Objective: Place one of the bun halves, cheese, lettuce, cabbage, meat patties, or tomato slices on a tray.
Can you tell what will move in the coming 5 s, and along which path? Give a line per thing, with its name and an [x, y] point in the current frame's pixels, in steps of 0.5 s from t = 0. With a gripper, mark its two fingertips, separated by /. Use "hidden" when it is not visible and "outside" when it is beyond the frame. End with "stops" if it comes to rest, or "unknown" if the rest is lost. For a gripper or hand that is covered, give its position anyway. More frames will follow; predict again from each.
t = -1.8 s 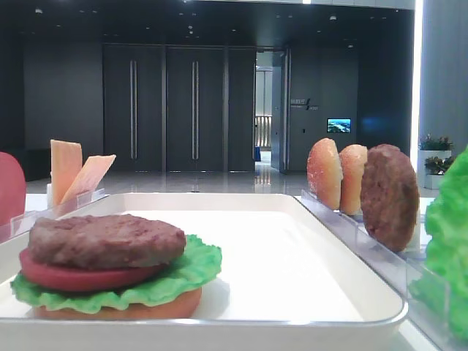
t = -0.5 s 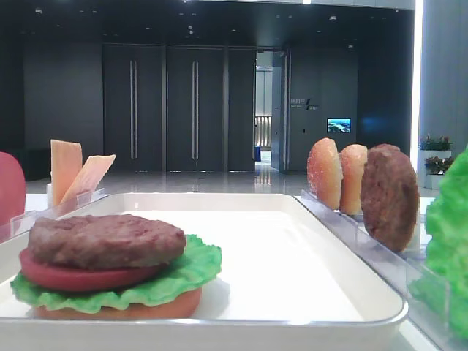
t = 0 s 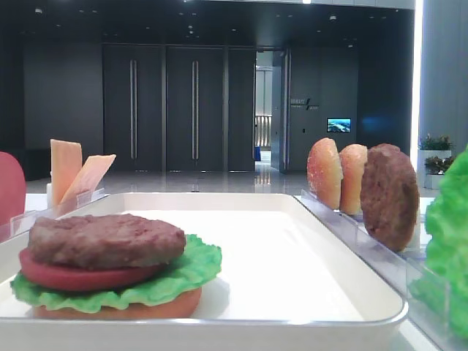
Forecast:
robot's left gripper: outside outside outside outside [7, 131]/[28, 130] [38, 131]/[59, 128] [101, 127]/[122, 122] [96, 140]/[118, 136] [86, 155]/[115, 151] [81, 161]/[116, 158] [91, 166]/[125, 165]

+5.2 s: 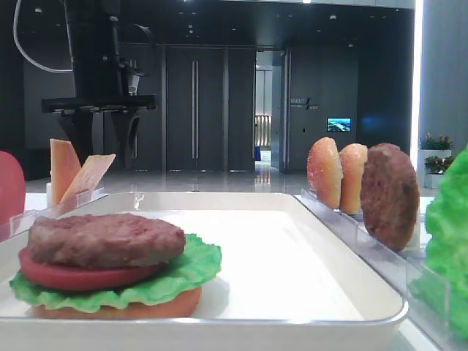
orange cheese slice: [86, 184] [86, 184] [86, 184] [85, 184] [85, 184] [84, 184] [84, 185] [86, 185] [92, 180] [118, 161] [164, 120]
robot's left gripper: [91, 172]/[125, 171] [94, 173]/[123, 173] [94, 173]/[123, 173] [94, 173]/[122, 173] [92, 173]/[121, 173] [94, 173]/[119, 173] [101, 173]/[115, 173] [110, 173]/[111, 173] [111, 170]/[112, 170] [132, 145]/[133, 144] [164, 100]/[165, 100]

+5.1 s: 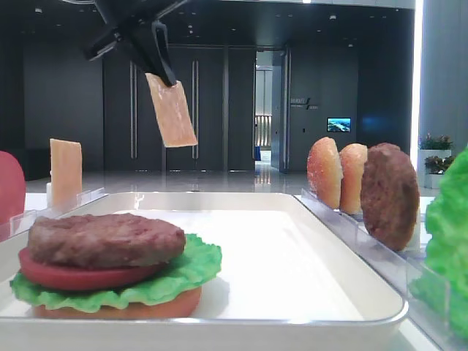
orange cheese slice: [172, 112] [198, 94] [207, 73] [193, 73] [168, 99] [139, 115] [108, 117] [96, 131] [94, 153] [98, 164] [101, 174]
robot's left gripper: [172, 92]/[173, 92] [193, 72]/[194, 71] [196, 43]/[197, 41] [179, 31]/[180, 29] [161, 56]/[162, 53] [146, 73]/[147, 71] [94, 68]/[95, 65] [85, 79]/[86, 77] [89, 105]/[90, 103] [101, 113]/[102, 111] [111, 116]/[112, 114]

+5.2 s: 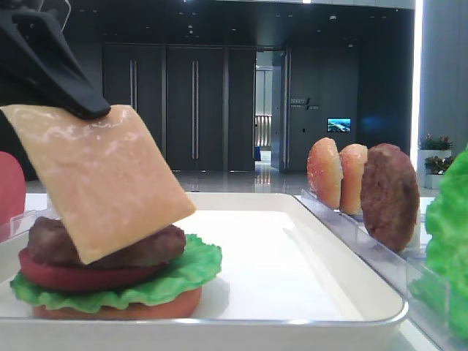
orange cheese slice: [103, 179] [97, 183] [86, 188] [76, 192] [71, 196] [67, 199] [68, 202] [69, 205] [70, 209] [72, 217] [72, 217]
robot's left gripper: [100, 126]/[101, 123] [91, 132]/[92, 130] [78, 134]/[80, 132] [63, 147]/[64, 145] [50, 165]/[51, 163] [52, 174]/[54, 172] [52, 191]/[53, 190] [51, 195]/[53, 193] [44, 202]/[60, 186] [36, 212]/[72, 175] [52, 187]/[90, 145]

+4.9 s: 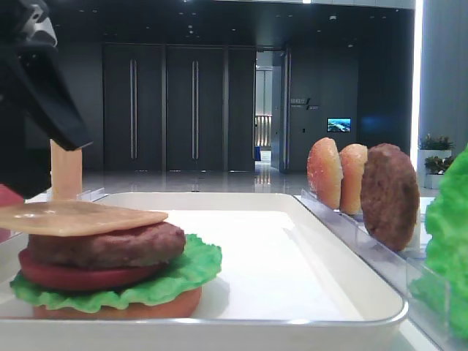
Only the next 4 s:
robot's left gripper: [44, 199]/[84, 158] [81, 117]/[112, 74] [52, 107]/[83, 68] outside outside stops

